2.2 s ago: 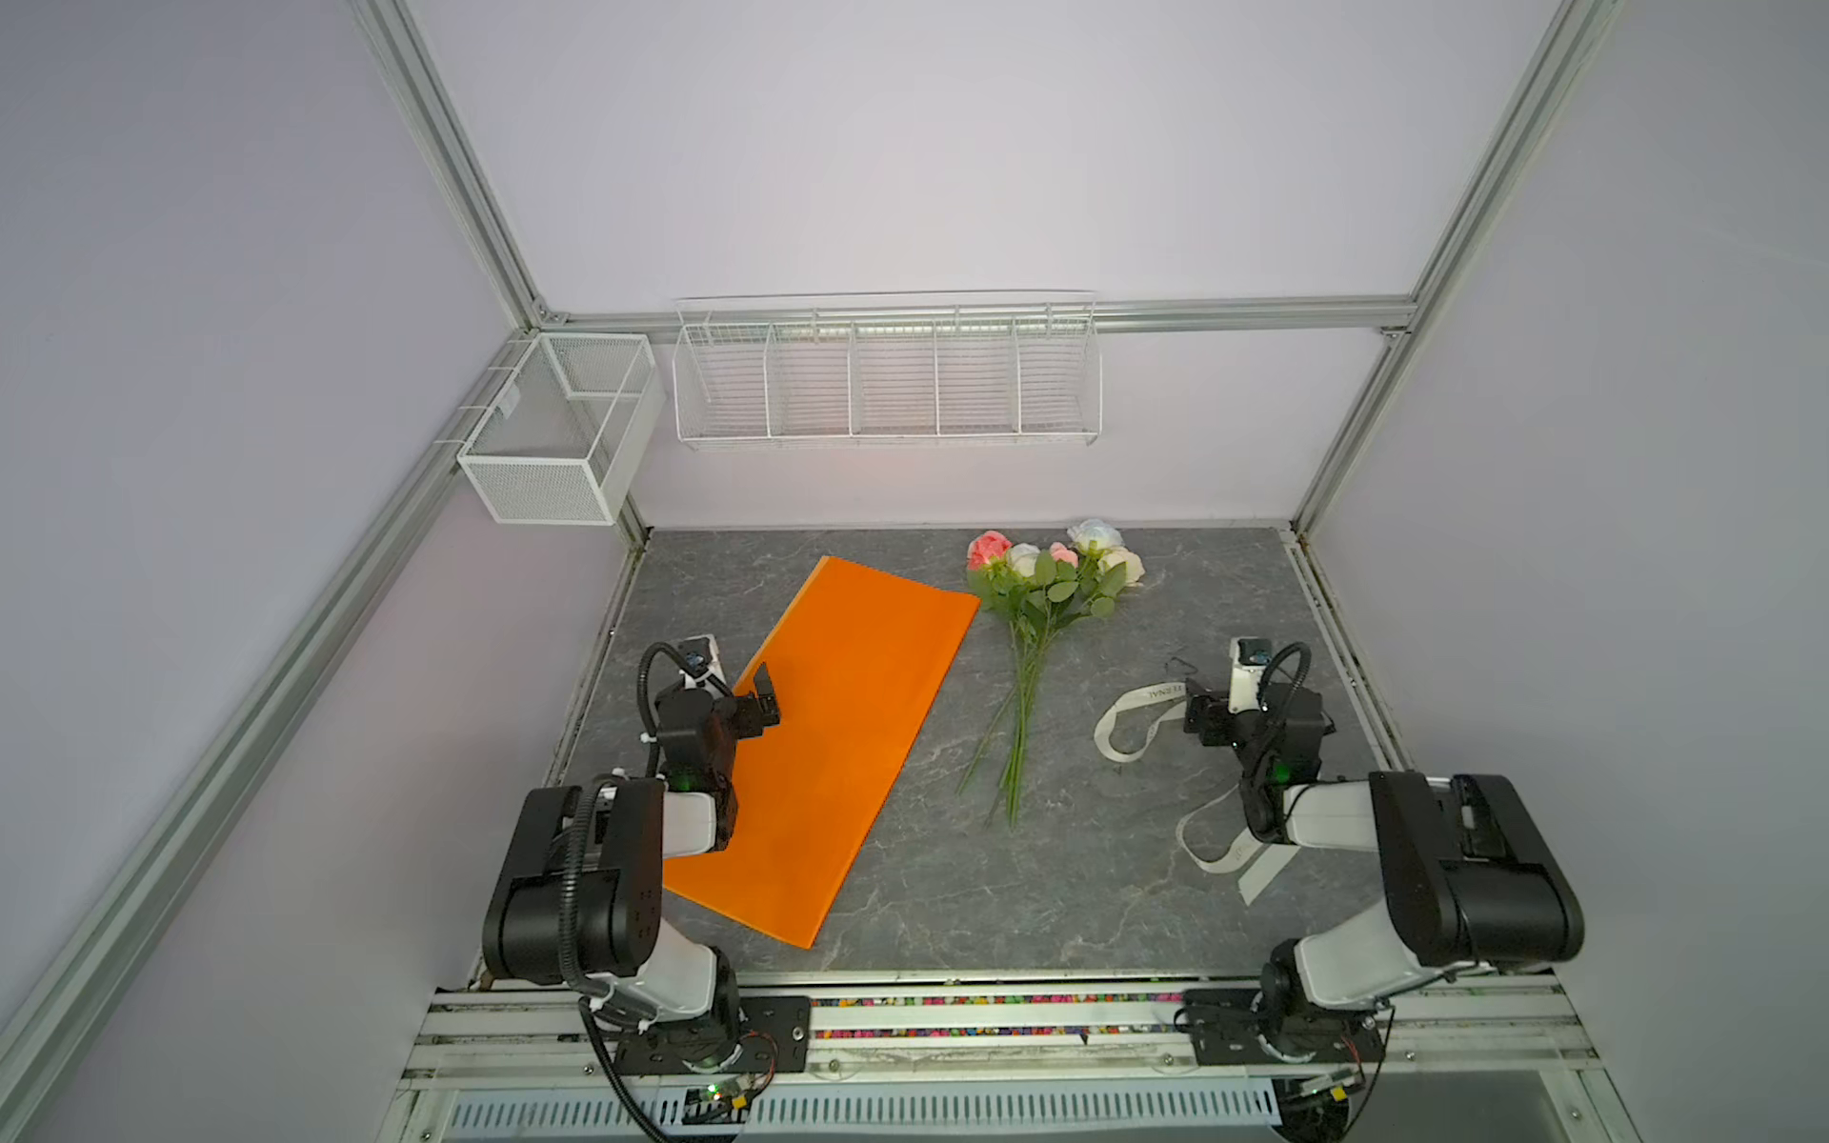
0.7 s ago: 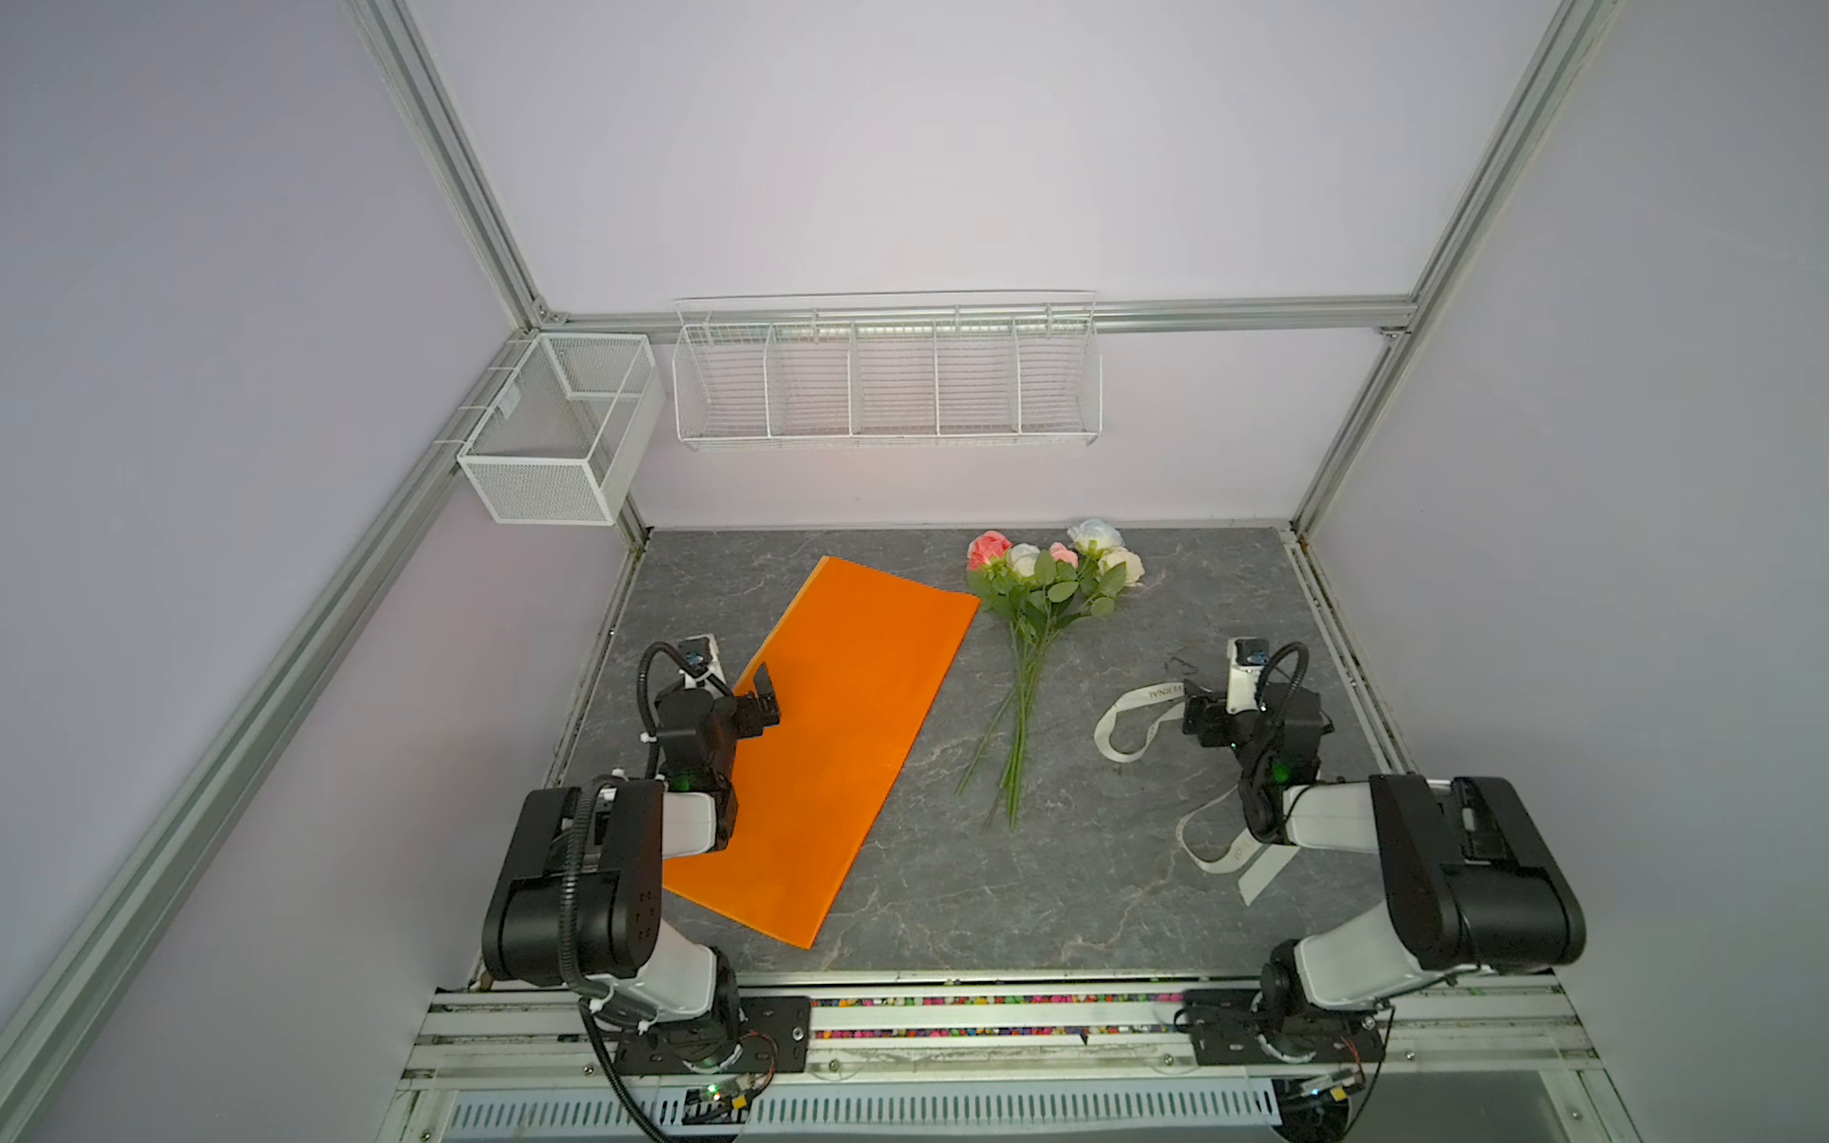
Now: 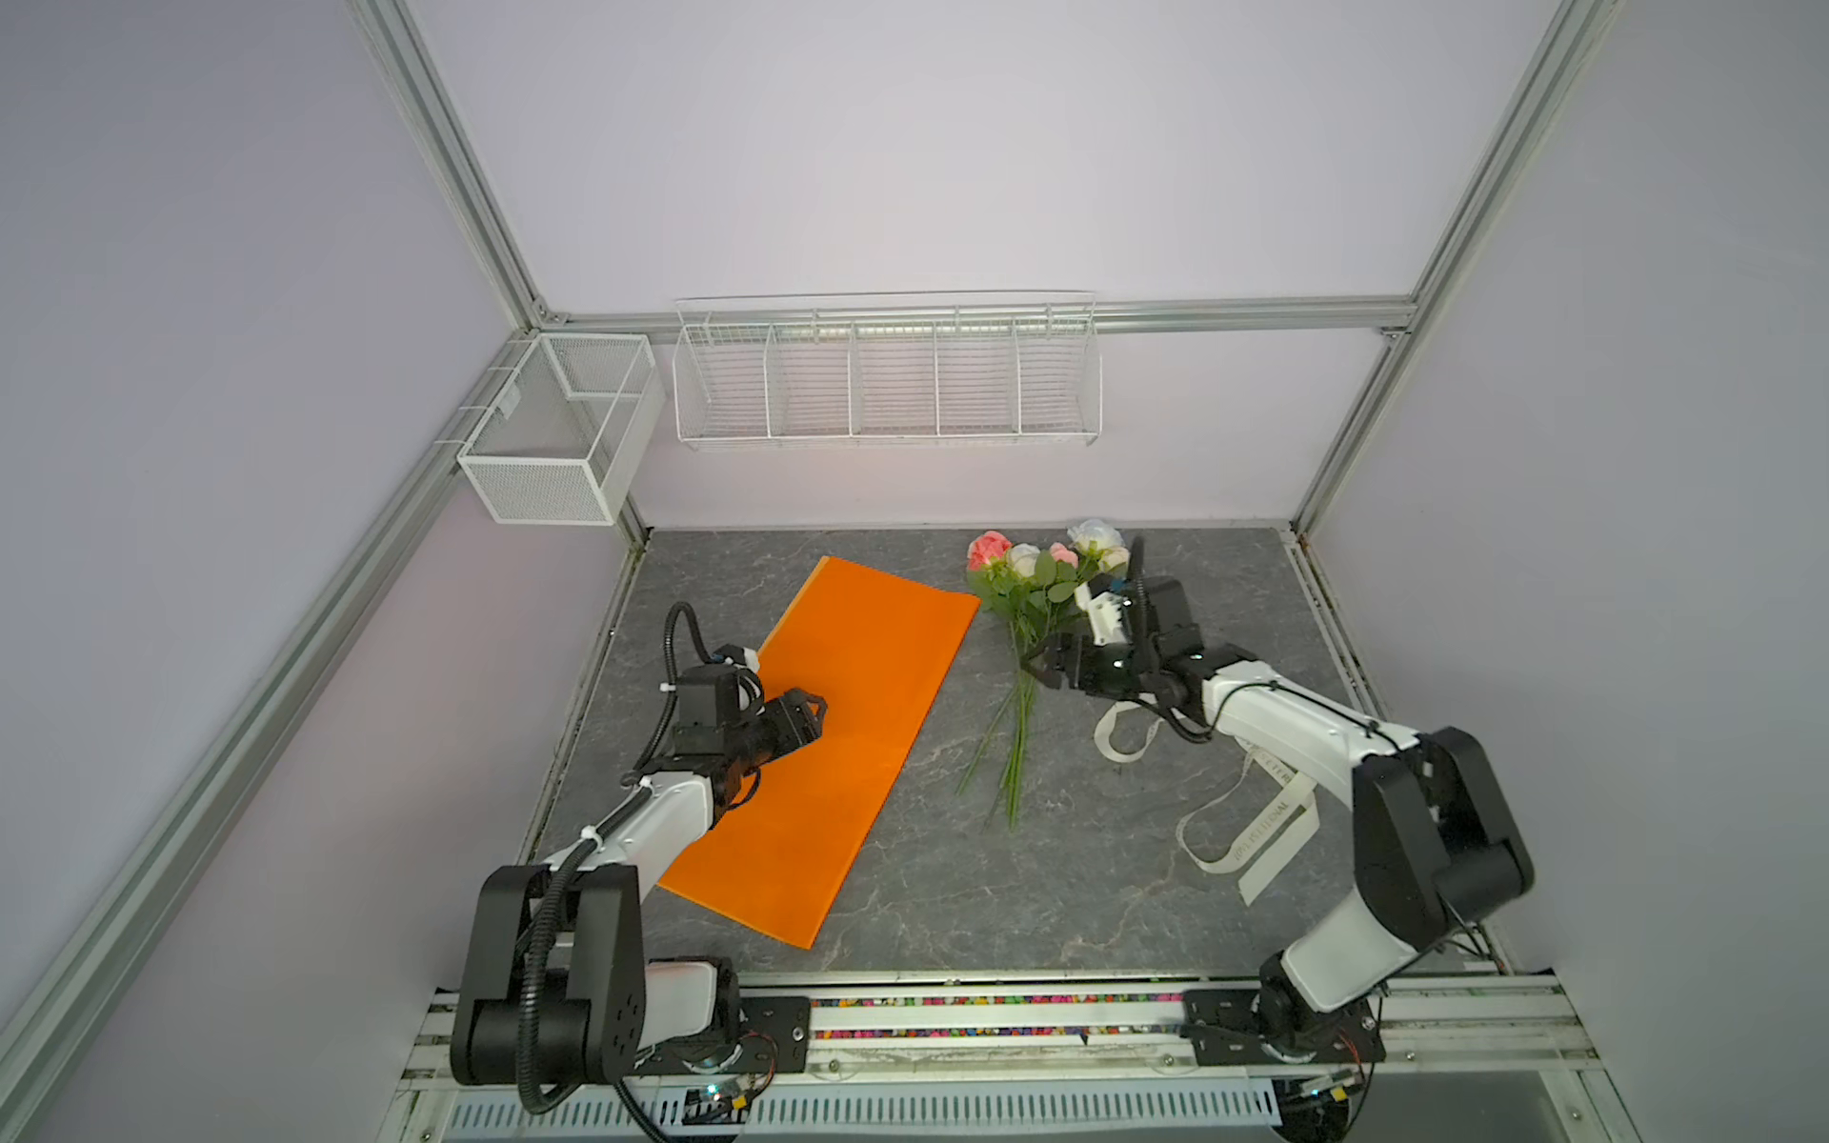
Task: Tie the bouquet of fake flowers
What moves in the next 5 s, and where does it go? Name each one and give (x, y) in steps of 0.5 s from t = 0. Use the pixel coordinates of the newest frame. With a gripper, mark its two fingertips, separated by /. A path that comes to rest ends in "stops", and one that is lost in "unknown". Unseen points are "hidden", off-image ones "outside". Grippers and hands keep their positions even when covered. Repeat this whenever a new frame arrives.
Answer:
orange wrapping paper: (817, 746) (817, 746) (848, 744) (898, 744) (926, 746) (931, 742) (941, 732) stops
cream ribbon: (1206, 789) (1206, 789) (1255, 774) (1311, 763) (1335, 760) stops
coral pink rose: (1009, 643) (1009, 643) (1087, 638) (1144, 640) stops
white rose: (1023, 646) (1023, 646) (1095, 644) (1151, 646) stops
light pink rose: (1040, 643) (1040, 643) (1120, 636) (1177, 635) stops
bluish white rose: (1055, 623) (1055, 623) (1125, 616) (1172, 613) stops
cream rose: (1066, 629) (1066, 629) (1129, 627) (1180, 623) stops
left gripper: (817, 697)/(820, 729) (829, 723)/(832, 750) (895, 720)/(896, 745) (965, 707)/(964, 732) (910, 711)/(911, 738) (817, 734)/(820, 764) (819, 761)/(817, 792) (796, 776)/(799, 804) (762, 785)/(765, 812) stops
right gripper: (1032, 649)/(1034, 680) (965, 644)/(963, 673) (1055, 628)/(1054, 653) (1137, 620)/(1139, 644) (1058, 675)/(1059, 701) (958, 734)/(957, 758) (976, 734)/(977, 756) (938, 772)/(957, 800) (899, 857)/(924, 884) (882, 894)/(912, 920) (881, 899)/(912, 924)

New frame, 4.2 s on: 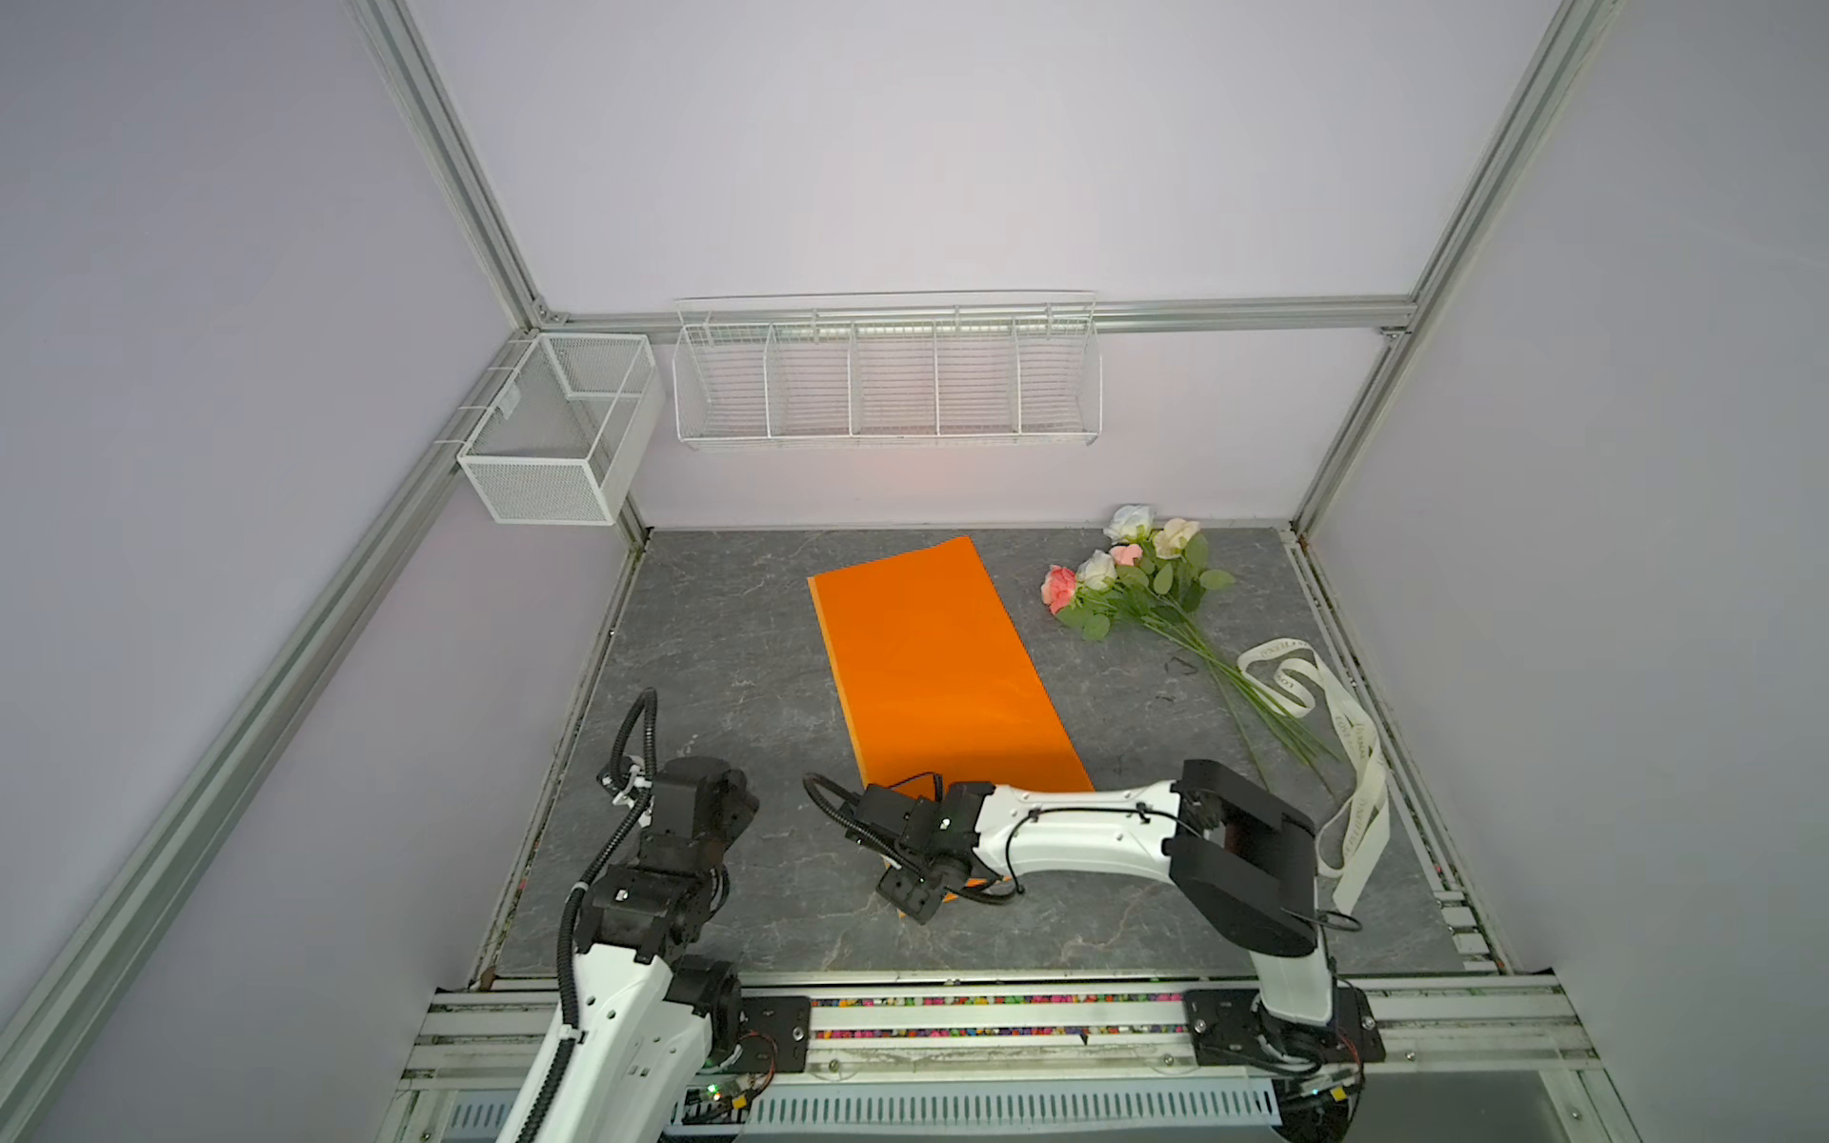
left gripper: (749, 789)/(752, 814) (751, 789)/(754, 813) (753, 789)/(756, 812) (757, 788)/(759, 810) (762, 785)/(765, 808) (771, 782)/(774, 804) (798, 776)/(798, 798) (825, 770)/(823, 791) (855, 770)/(851, 791) (873, 779)/(866, 795) (875, 780)/(869, 790)
right gripper: (883, 892)/(912, 917) (882, 896)/(912, 922) (881, 900)/(912, 926) (881, 900)/(912, 927) (882, 894)/(913, 921) (886, 886)/(916, 914) (899, 873)/(926, 900) (912, 859)/(935, 886) stops

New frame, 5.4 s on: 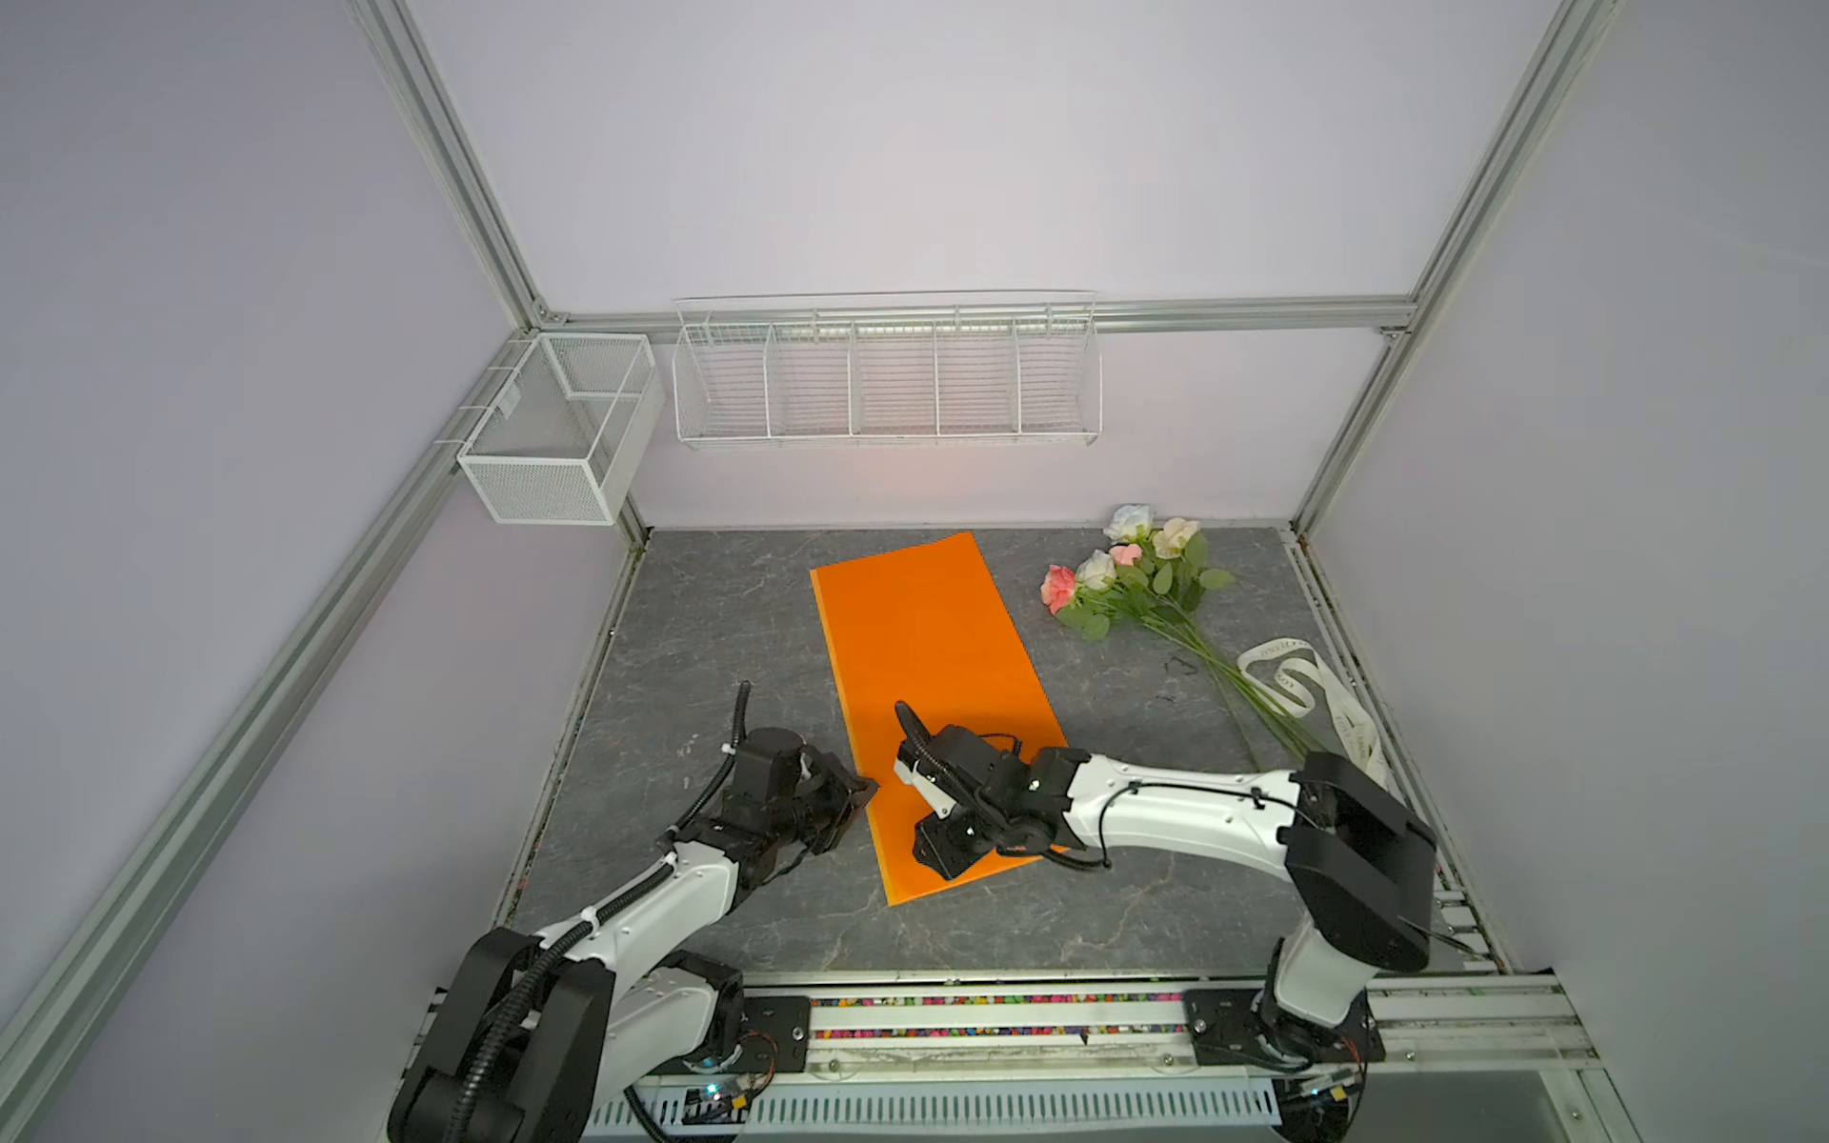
left gripper: (877, 780)/(872, 789) (792, 794)/(789, 809) (785, 801)/(782, 815) (812, 804)/(807, 819) (851, 805)/(844, 821) (877, 807)/(868, 823) (872, 811)/(865, 825) (870, 814)/(864, 826) (865, 814)/(859, 826) (878, 814)/(872, 826) (887, 816)/(882, 826)
right gripper: (920, 852)/(943, 877) (880, 894)/(909, 923) (871, 894)/(902, 923) (881, 887)/(908, 912) (898, 876)/(919, 898) (909, 868)/(926, 888) stops

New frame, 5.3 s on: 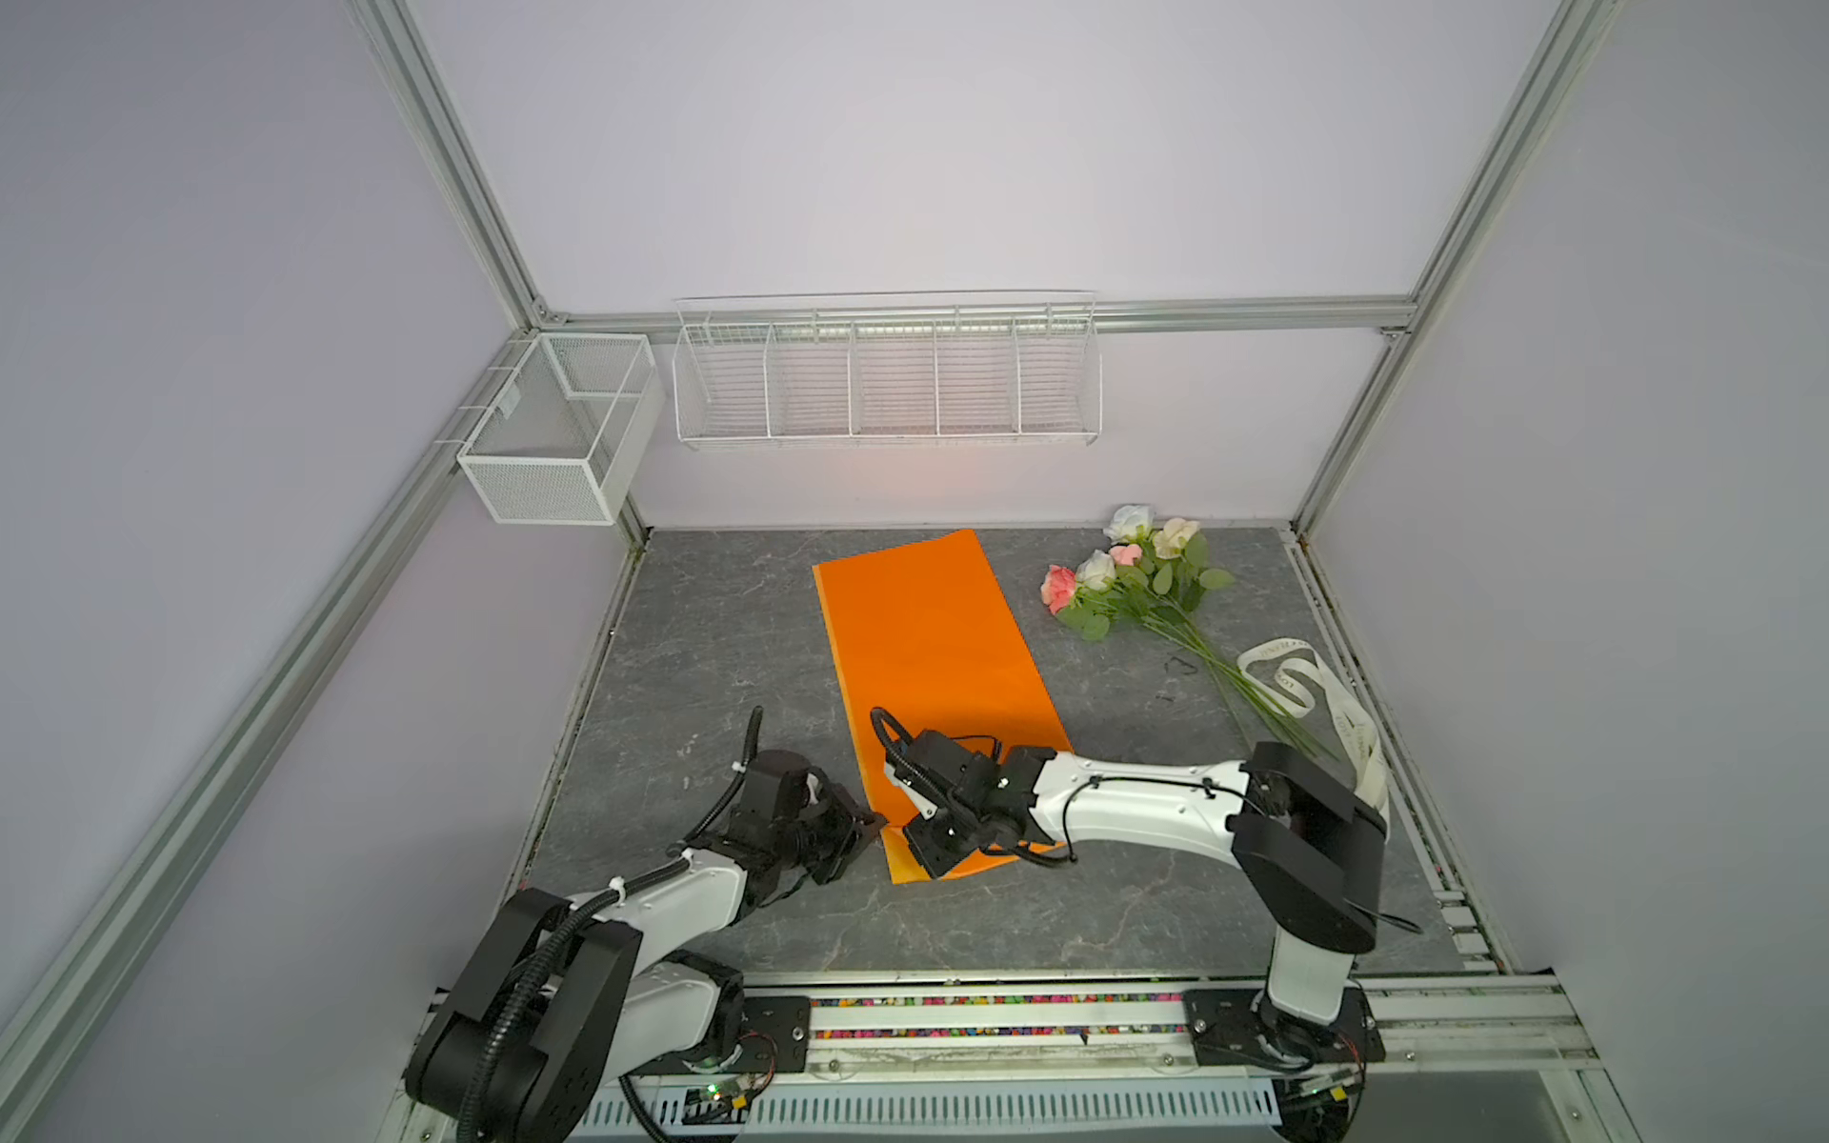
orange wrapping paper: (946, 712) (946, 712) (946, 712) (946, 709) (977, 694) (994, 703) (957, 729) (940, 740) (922, 751) stops
left gripper: (889, 817)/(883, 826) (874, 817)/(869, 826) (869, 814)/(863, 823) (872, 766)/(866, 777) (926, 703)/(920, 714) (929, 720)/(923, 729) (863, 769)/(857, 780) (874, 740)/(868, 752) (885, 712)/(879, 723) (897, 694)/(892, 705) (912, 692)/(906, 703)
right gripper: (917, 860)/(932, 877) (923, 866)/(934, 880) (917, 869)/(929, 886) (1015, 754)/(1020, 772) (1129, 737)/(1132, 752) (1175, 720)/(1178, 734) (1175, 706)/(1178, 720) (1166, 718)/(1171, 733) (1157, 730)/(1164, 746) (1124, 736)/(1132, 753) (1054, 732)/(1060, 749)

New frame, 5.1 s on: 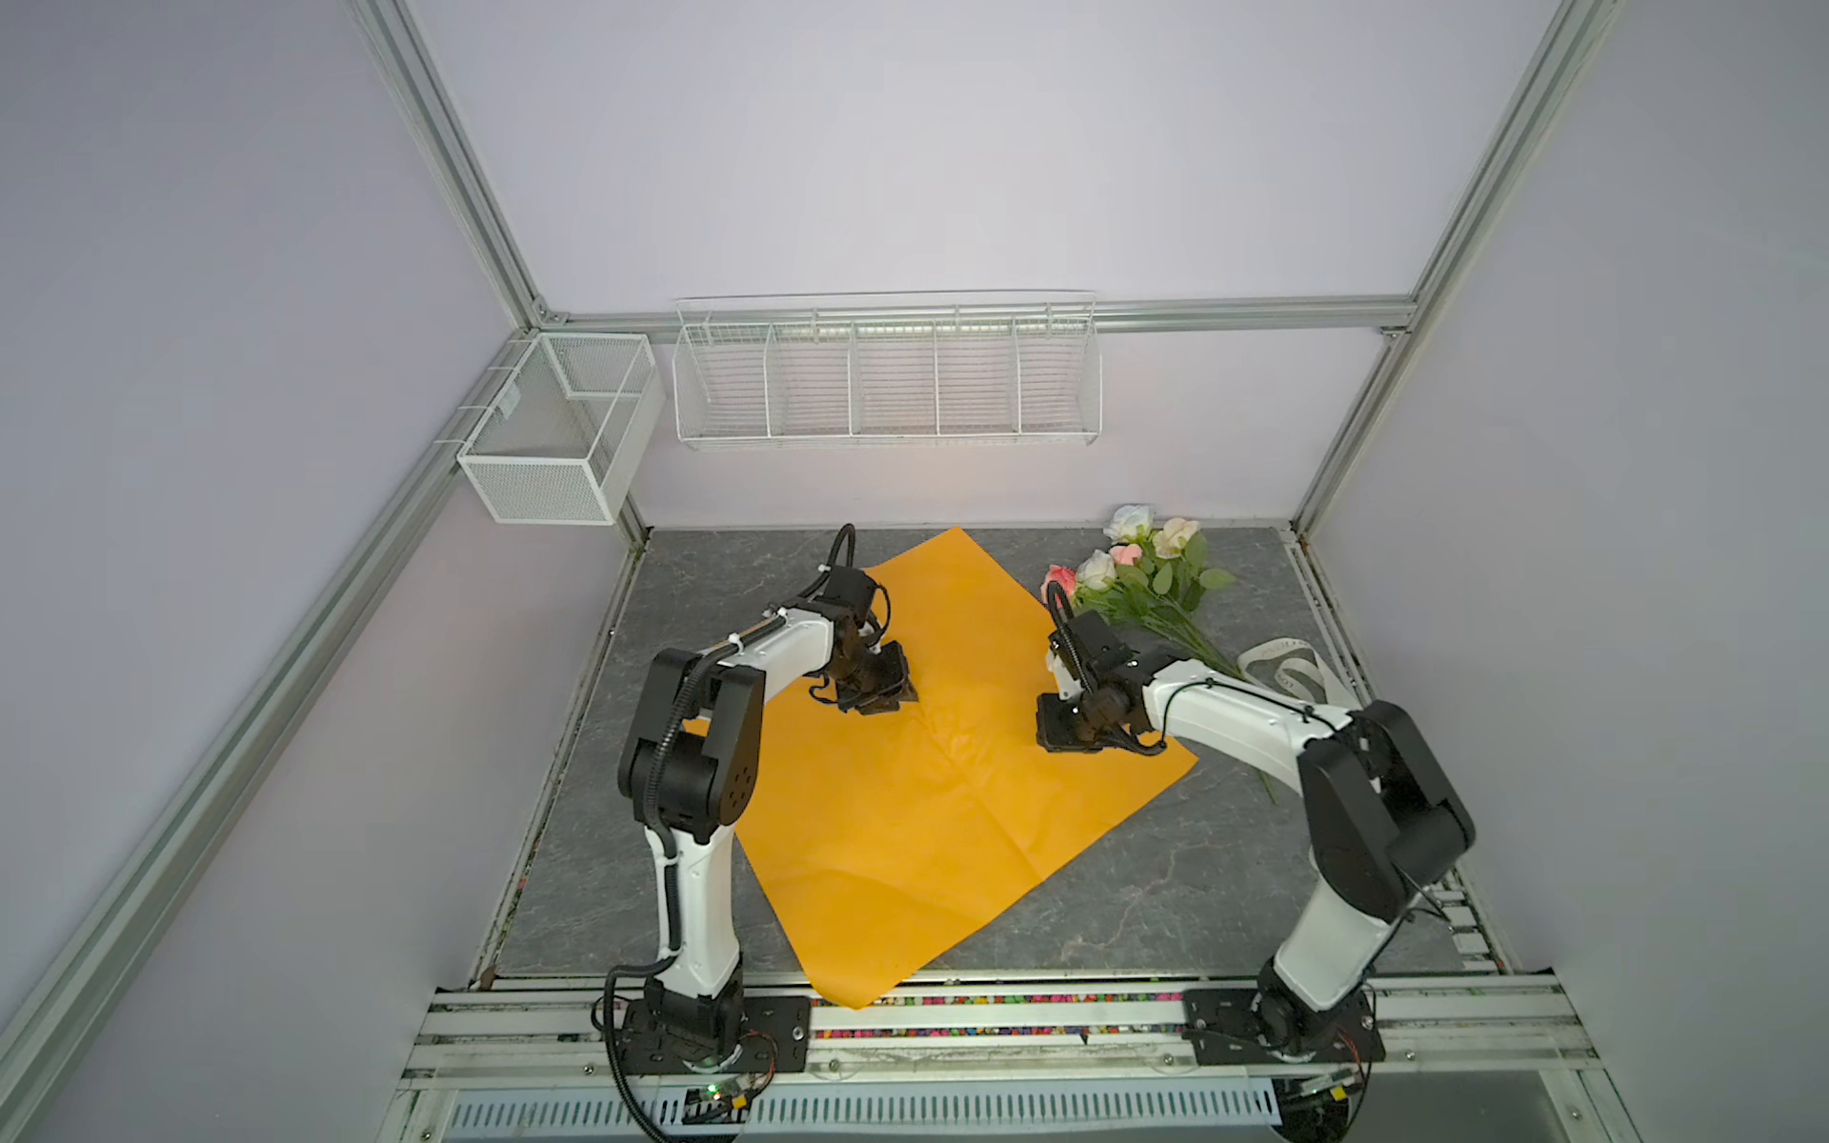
right gripper: (1040, 732)/(1046, 749) (1027, 697)/(1036, 714) (1029, 669)/(1036, 686) (1149, 636)/(1155, 657) (1210, 614)/(1217, 636) (1199, 624)/(1208, 643) (1202, 634)/(1215, 651) (1211, 622)/(1225, 638) (1206, 630)/(1220, 645) (1204, 639)/(1217, 652) (1208, 645)/(1218, 657)

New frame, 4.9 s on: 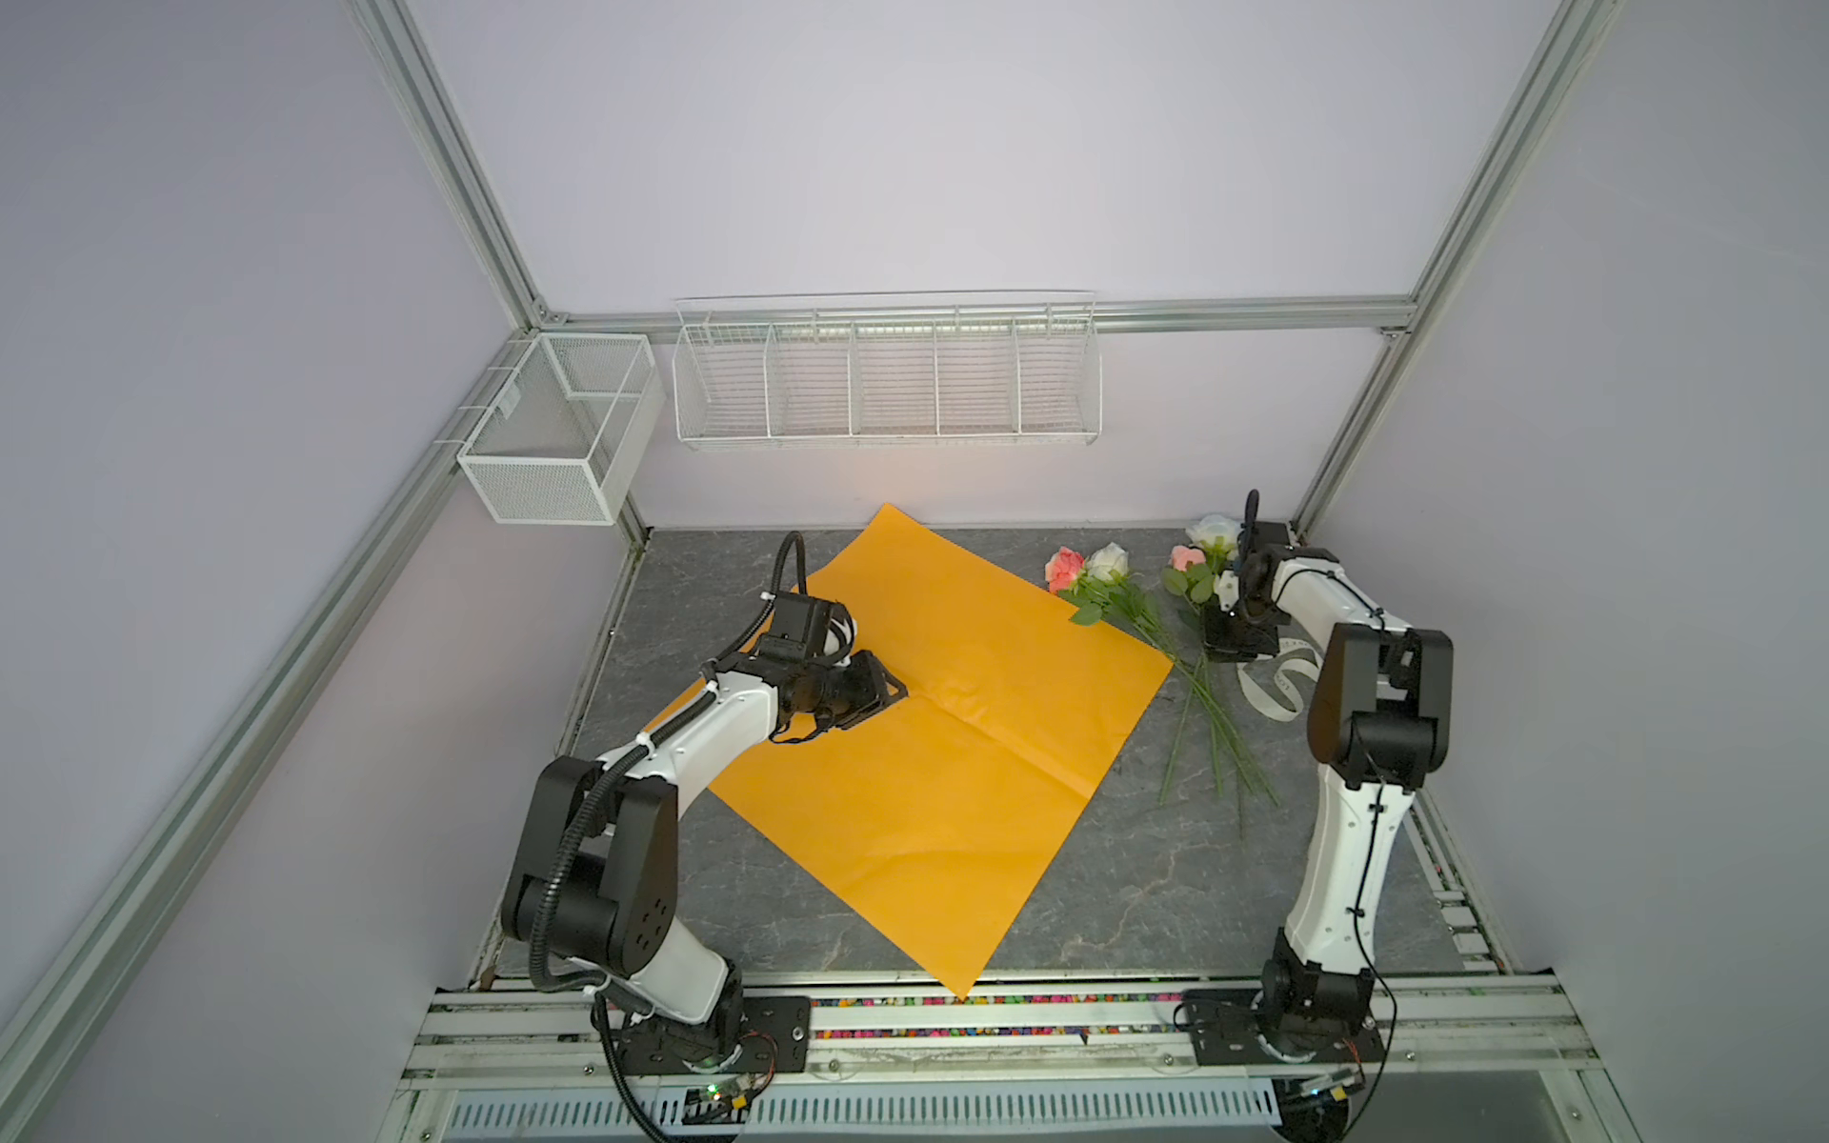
coral pink rose: (1143, 643) (1140, 643) (1135, 646) (1135, 646) (1135, 646) (1135, 646) (1135, 646) (1135, 646) (1103, 644) (1025, 638) (947, 633)
light pink rose: (1206, 652) (1217, 632) (1212, 577) (1045, 618) (915, 648) (898, 651) stops
left gripper: (906, 686)/(897, 697) (906, 686)/(897, 697) (895, 683)/(886, 697) (820, 685)/(813, 703) (795, 697)/(788, 714) (803, 698)/(795, 715) (837, 696)/(828, 712) (926, 699)/(917, 714) (930, 691)/(920, 710) (881, 676)/(877, 699) (833, 660)/(835, 688)
right gripper: (1206, 649)/(1217, 660) (1215, 632)/(1220, 643) (1220, 586)/(1226, 597) (1043, 628)/(1049, 638) (912, 644)/(920, 652) (907, 633)/(917, 644) (976, 612)/(987, 627) (1140, 602)/(1152, 618) (1104, 641)/(1117, 655) (1027, 645)/(1038, 656) (950, 648)/(959, 657)

